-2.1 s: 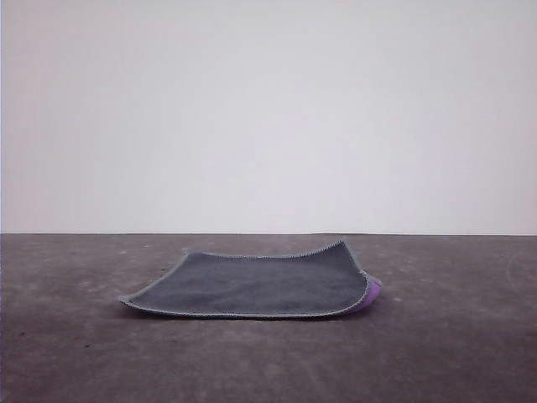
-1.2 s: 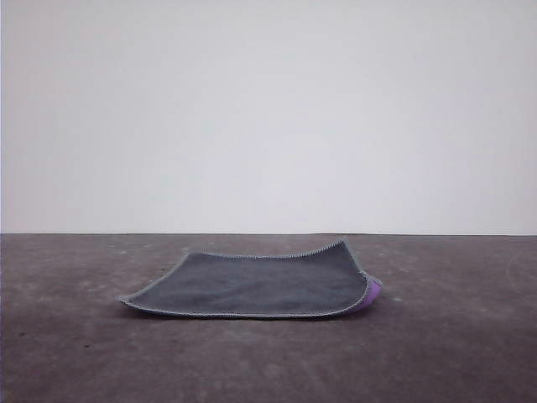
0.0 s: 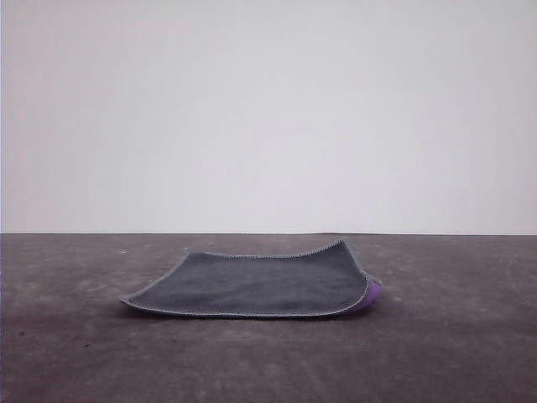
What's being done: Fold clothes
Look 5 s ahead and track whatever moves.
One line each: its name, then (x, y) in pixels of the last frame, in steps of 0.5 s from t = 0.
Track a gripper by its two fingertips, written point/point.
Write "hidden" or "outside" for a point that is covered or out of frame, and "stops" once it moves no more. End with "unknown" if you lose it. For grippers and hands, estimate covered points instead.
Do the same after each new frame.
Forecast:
robot's left gripper: outside (3, 69)/(3, 69) (44, 106)/(44, 106) (73, 153)/(90, 142) (77, 152)/(95, 138) (120, 161)/(136, 146) (163, 211)/(178, 199) (176, 259)/(190, 247) (202, 254)/(205, 251) (208, 252)/(208, 252) (201, 242)/(201, 242)
robot's right gripper: outside outside (521, 128)/(521, 128) (486, 138)/(515, 147) (482, 137)/(516, 148) (420, 167)/(449, 182) (354, 197)/(378, 212) (336, 231)/(359, 246) (326, 246)/(330, 249) (326, 246)/(326, 246) (326, 228)/(327, 228)

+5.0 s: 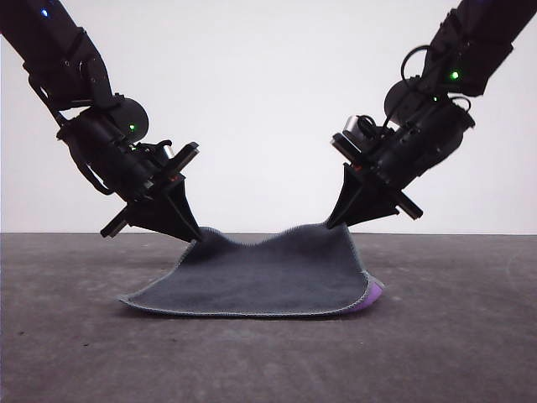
grey and purple cloth: (263, 276) (262, 265) (260, 254) (260, 255) (259, 256) (259, 282) (258, 289) stops
robot's left gripper: (201, 242)/(201, 242) (187, 224)/(188, 223) (176, 206)/(176, 205) (172, 206)/(172, 206) (164, 210)/(173, 201) (155, 219)/(182, 191) (122, 220)/(152, 201) (68, 112)/(100, 96) (31, 61)/(63, 45) stops
robot's right gripper: (326, 228)/(327, 228) (340, 230)/(341, 230) (350, 222)/(351, 223) (353, 223)/(353, 223) (360, 220)/(362, 223) (348, 206)/(371, 233) (372, 168)/(411, 200) (424, 77)/(467, 103) (431, 151)/(482, 180) (378, 242)/(425, 282) (335, 256)/(363, 288)

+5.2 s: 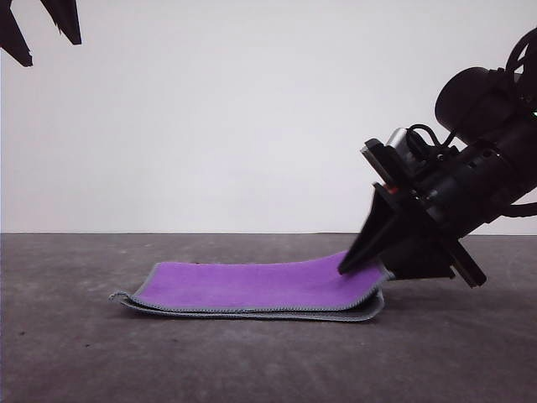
grey and purple cloth: (260, 288) (238, 285) (226, 279) (210, 276) stops
robot's left gripper: (35, 60)/(67, 44) (35, 60)/(67, 44) (35, 60)/(67, 44) (35, 60)/(67, 44) (35, 60)/(67, 44) (35, 60)/(67, 44) (35, 60)/(67, 44) (2, 65)/(36, 55) (9, 64)/(43, 53) (15, 105)/(49, 93) (34, 98)/(34, 98)
robot's right gripper: (343, 275)/(343, 275) (294, 239)/(294, 239) (229, 225)/(229, 225) (178, 243)/(178, 243) (182, 243)/(182, 243) (164, 223)/(190, 257) (154, 134)/(173, 177) (297, 148)/(332, 163) (467, 108)/(505, 110) (489, 87)/(521, 92) (505, 90)/(506, 90)

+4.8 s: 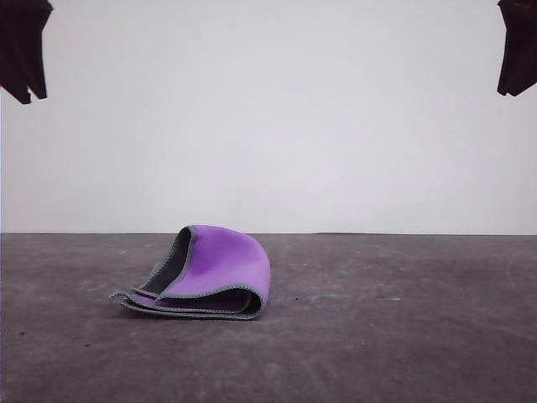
robot's left gripper: (32, 99)/(33, 98) (38, 97)/(39, 97) (44, 92)/(44, 92) outside outside outside outside outside outside stops
robot's right gripper: (505, 89)/(505, 89) (505, 89)/(505, 89) (501, 81)/(501, 81) (529, 46)/(529, 46) outside outside outside outside outside outside outside

